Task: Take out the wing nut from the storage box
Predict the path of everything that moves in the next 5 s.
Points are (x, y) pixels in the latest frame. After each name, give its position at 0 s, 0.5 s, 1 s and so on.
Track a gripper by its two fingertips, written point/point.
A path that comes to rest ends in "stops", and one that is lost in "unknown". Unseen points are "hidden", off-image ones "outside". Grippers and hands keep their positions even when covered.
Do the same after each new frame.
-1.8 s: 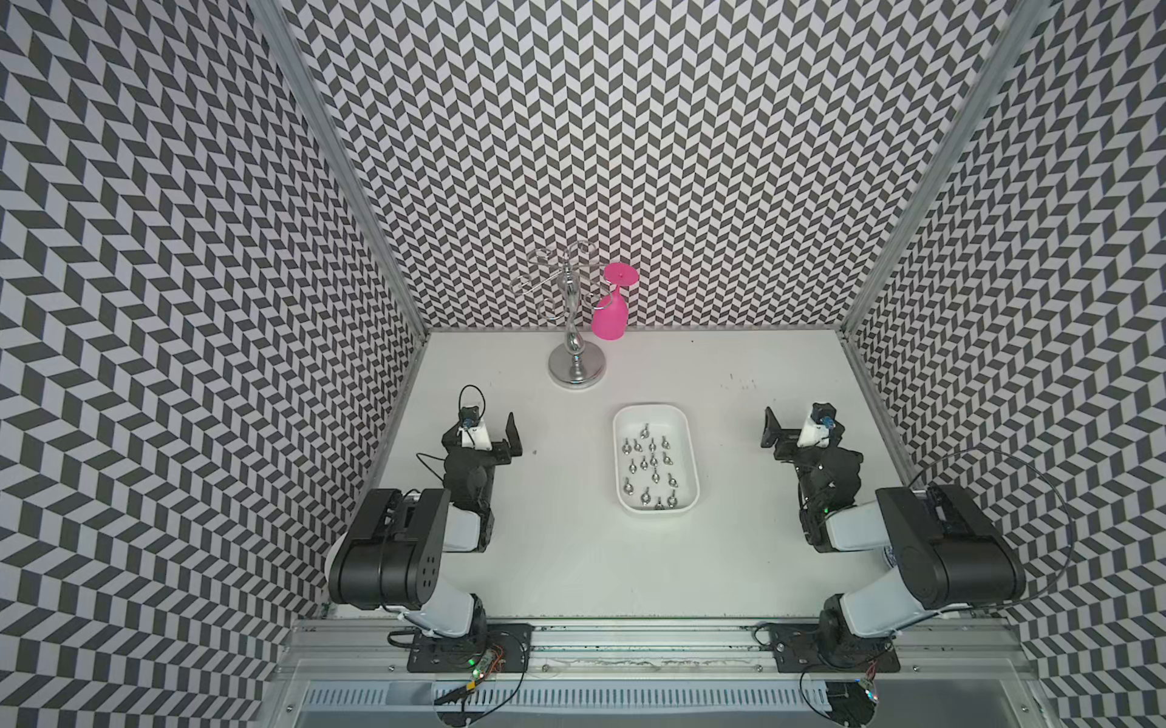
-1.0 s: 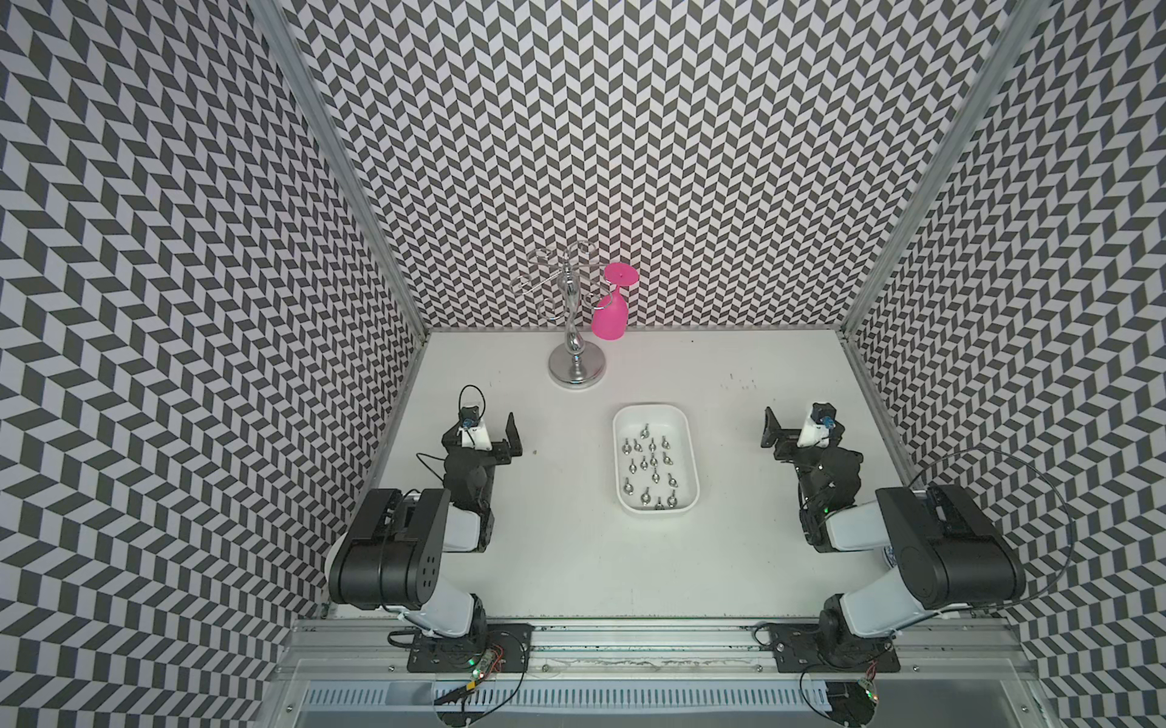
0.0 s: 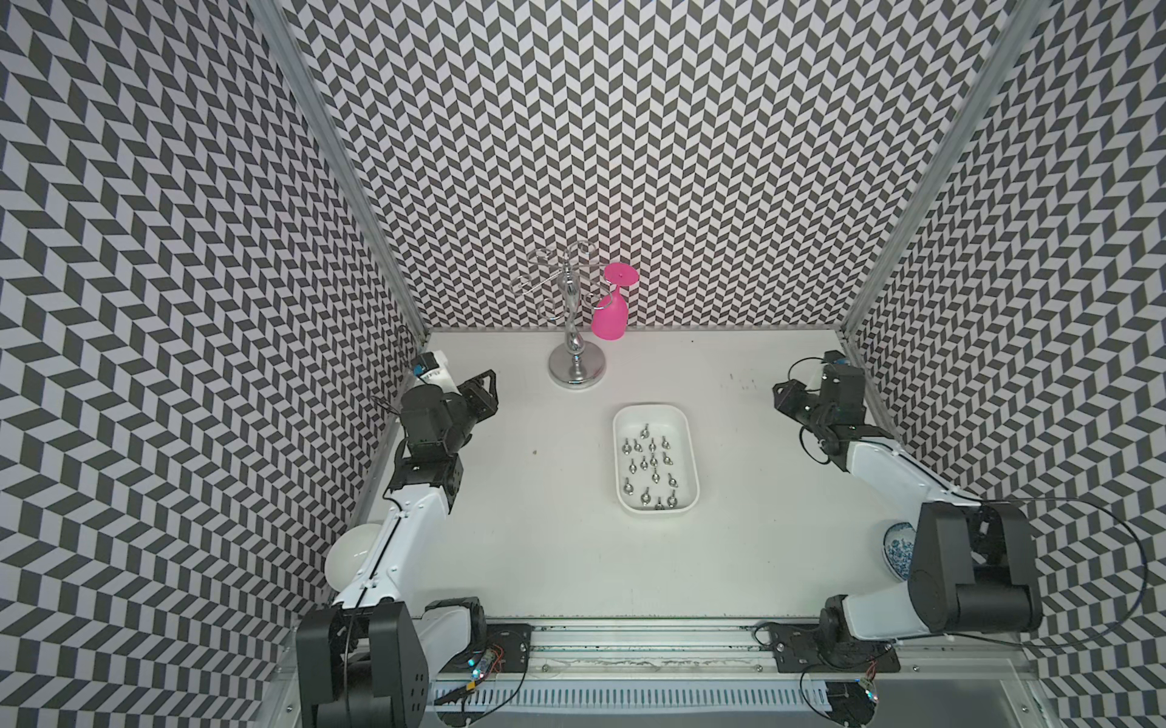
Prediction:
robot's left gripper: (483, 379)/(494, 373) (560, 426)/(575, 422) (570, 437)/(586, 432) (571, 437)/(586, 433) (571, 437)/(586, 433) (571, 438)/(586, 433) (571, 438)/(586, 433) (603, 443)/(618, 441) (664, 467)/(680, 469) stops
robot's right gripper: (772, 386)/(781, 391) (659, 421)/(670, 418) (655, 427)/(667, 423) (658, 433)/(669, 431) (658, 438)/(667, 435) (663, 438)/(666, 437) (663, 437)/(665, 436) (690, 417)/(692, 417) (737, 440)/(739, 441) (735, 447)/(737, 448) (731, 448)/(738, 449)

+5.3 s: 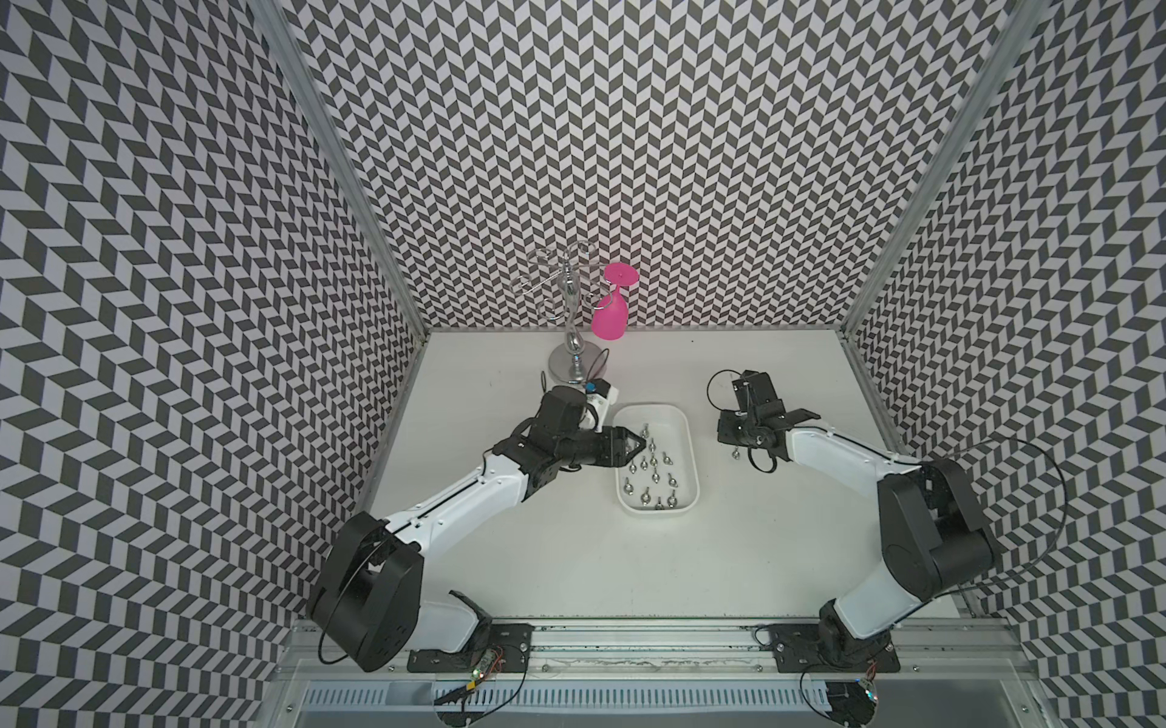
robot's left gripper: (626, 443)/(644, 444) (565, 440)/(582, 434) (569, 442)/(585, 436) (570, 442)/(586, 436) (570, 443)/(586, 437) (570, 444)/(586, 437) (587, 452)/(603, 447) (638, 451)/(656, 451) (695, 475)/(714, 479) stops
robot's right gripper: (721, 428)/(732, 429) (646, 430)/(657, 429) (646, 442)/(657, 441) (645, 442)/(656, 442) (648, 438)/(654, 437) (650, 438)/(652, 438) (655, 433)/(656, 432) (713, 417)/(715, 418) (763, 425)/(765, 425) (752, 448)/(754, 449) (745, 448)/(749, 449)

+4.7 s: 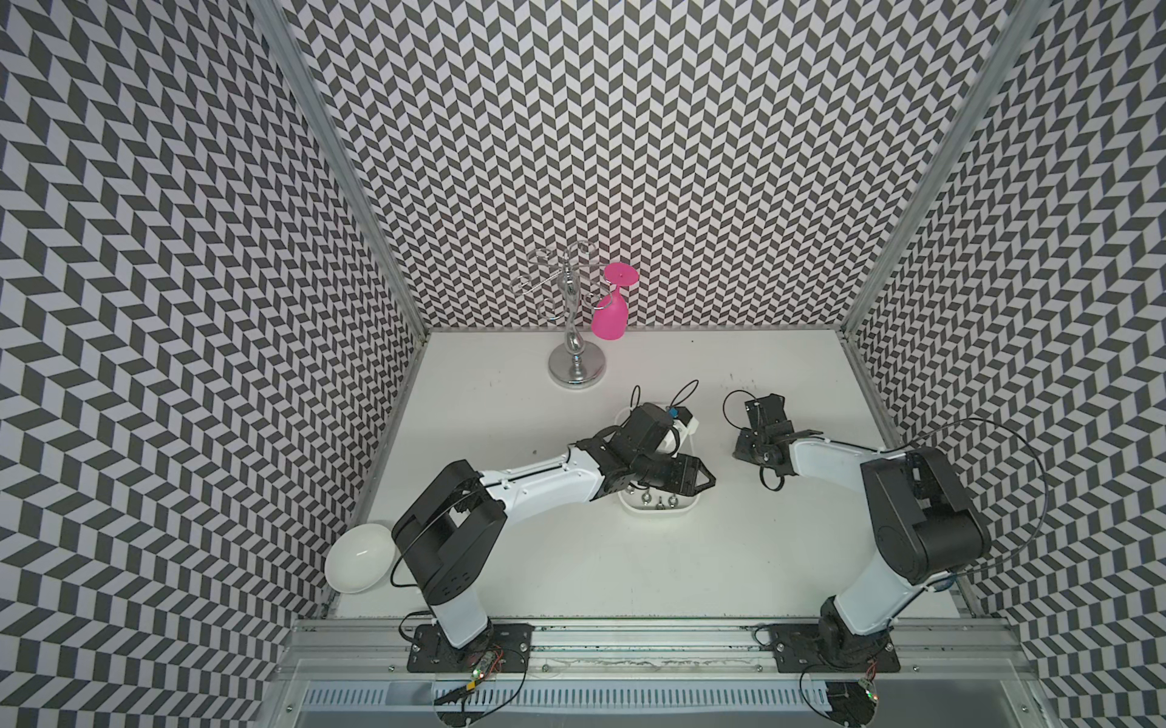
robot's left gripper: (696, 479)/(715, 483) (694, 479)/(714, 483) (671, 451)/(690, 454) (562, 437)/(579, 430) (555, 450)/(571, 442) (556, 450)/(572, 442) (556, 450)/(572, 442) (558, 451)/(573, 443) (602, 443)/(618, 439) (682, 459)/(701, 461) (698, 471)/(718, 474)
robot's right gripper: (751, 448)/(754, 448) (745, 448)/(750, 450) (730, 428)/(742, 431) (649, 438)/(661, 436) (656, 452)/(668, 449) (659, 454)/(670, 451) (661, 454)/(666, 452) (664, 452)/(665, 451) (686, 410)/(688, 410) (757, 415)/(758, 415) (764, 431)/(766, 431)

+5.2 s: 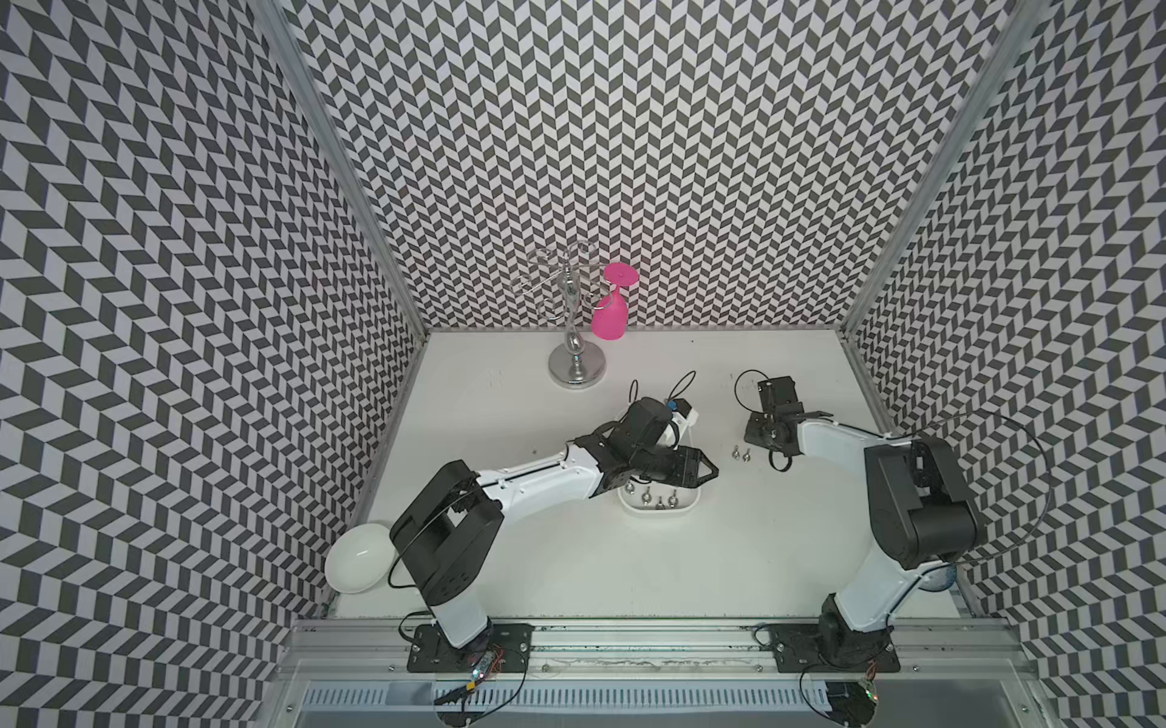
robot's left gripper: (699, 471)/(718, 473) (698, 472)/(717, 475) (687, 464)/(706, 468) (584, 430)/(602, 425) (574, 446)/(591, 440) (574, 446)/(591, 440) (575, 447)/(592, 441) (593, 451)/(610, 446) (658, 444)/(676, 443) (692, 468)/(711, 469) (693, 467)/(712, 468)
robot's right gripper: (763, 433)/(764, 434) (759, 438)/(761, 438) (752, 430)/(761, 433) (661, 433)/(672, 432) (650, 454)/(660, 451) (648, 456)/(657, 454) (651, 453)/(653, 453) (655, 439)/(657, 439) (720, 405)/(722, 405) (736, 425)/(738, 425) (740, 432)/(742, 433)

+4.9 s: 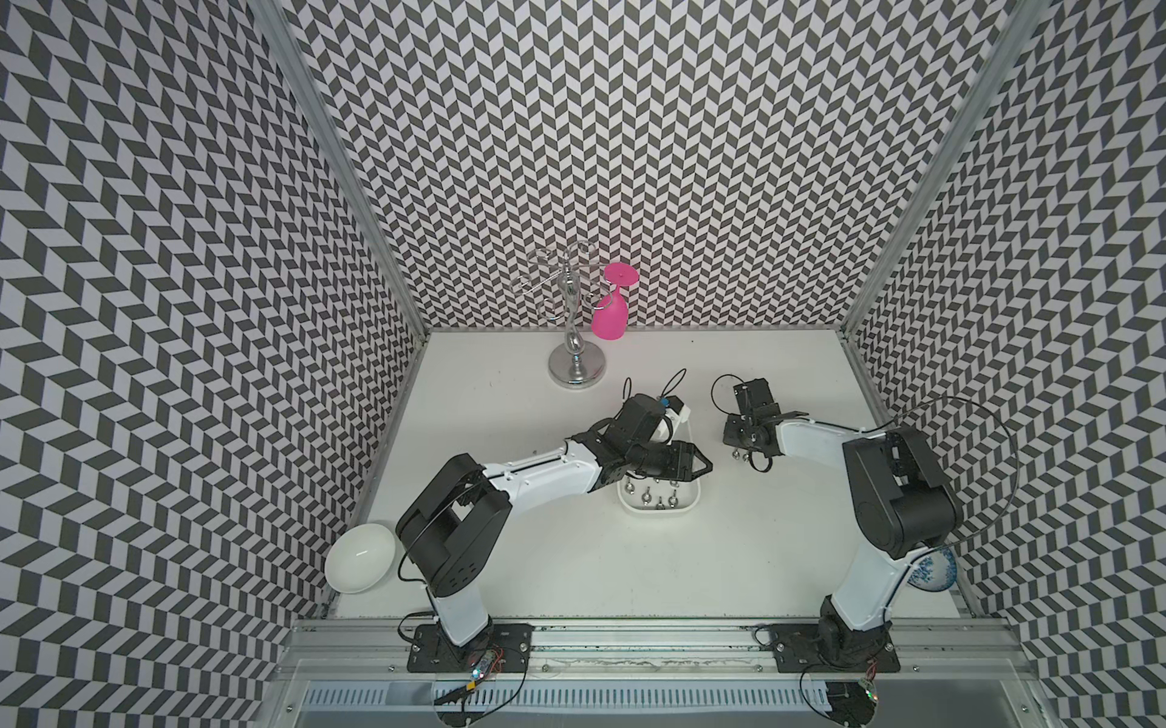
robot's left gripper: (693, 467)/(712, 468) (692, 468)/(711, 469) (672, 449)/(691, 450) (574, 417)/(592, 411) (565, 445)/(581, 437) (568, 446)/(583, 438) (568, 446)/(583, 438) (568, 446)/(583, 438) (576, 450)/(592, 443) (640, 449)/(658, 448) (663, 472)/(681, 471)
robot's right gripper: (740, 433)/(742, 434) (737, 431)/(744, 433) (735, 417)/(744, 420) (675, 418)/(686, 417) (640, 451)/(651, 448) (641, 455)/(651, 453) (639, 458)/(647, 456) (643, 456)/(645, 455) (649, 442)/(651, 442) (714, 420)/(716, 421) (718, 434)/(720, 434)

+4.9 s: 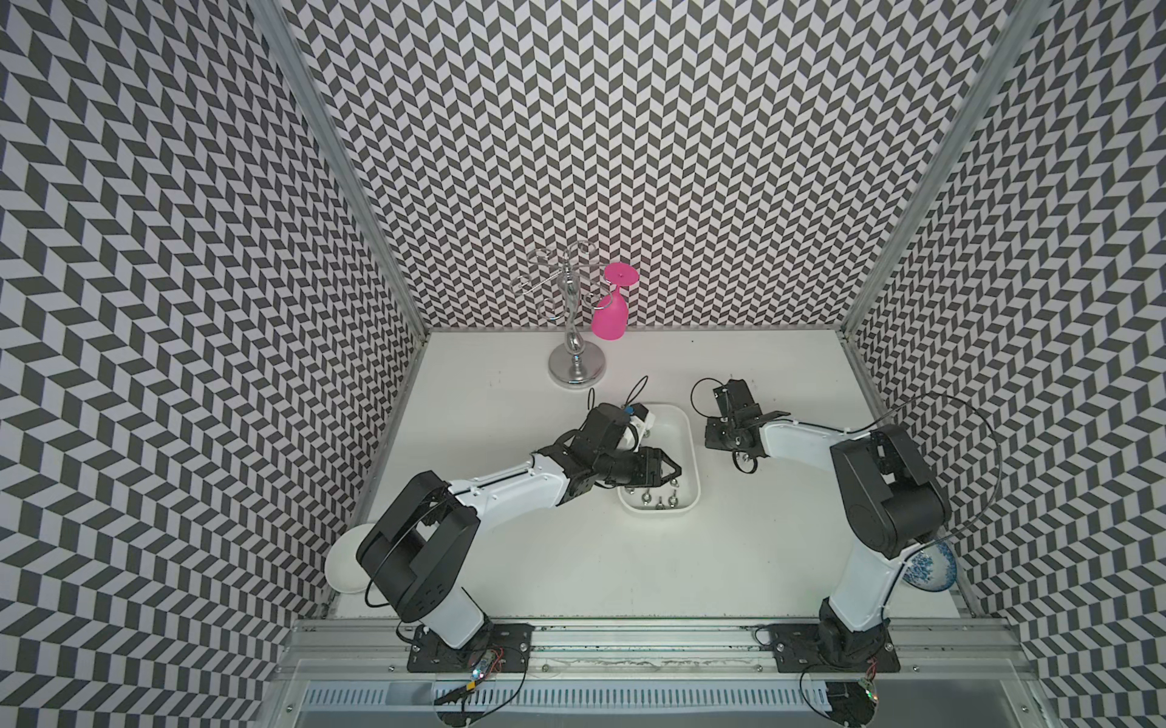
robot's left gripper: (663, 473)/(681, 472) (666, 468)/(684, 468) (654, 452)/(672, 452) (564, 447)/(580, 440) (566, 451)/(581, 443) (566, 451)/(581, 443) (567, 451)/(581, 443) (567, 451)/(581, 442) (590, 447)/(607, 443) (661, 459)/(679, 458) (670, 459)/(688, 459)
robot's right gripper: (719, 434)/(720, 435) (717, 432)/(721, 433) (710, 421)/(720, 422) (639, 446)/(650, 444) (627, 459)/(638, 456) (625, 463)/(636, 461) (625, 460)/(633, 459) (628, 460)/(630, 460) (639, 438)/(641, 438) (720, 411)/(722, 411) (727, 417)/(729, 417)

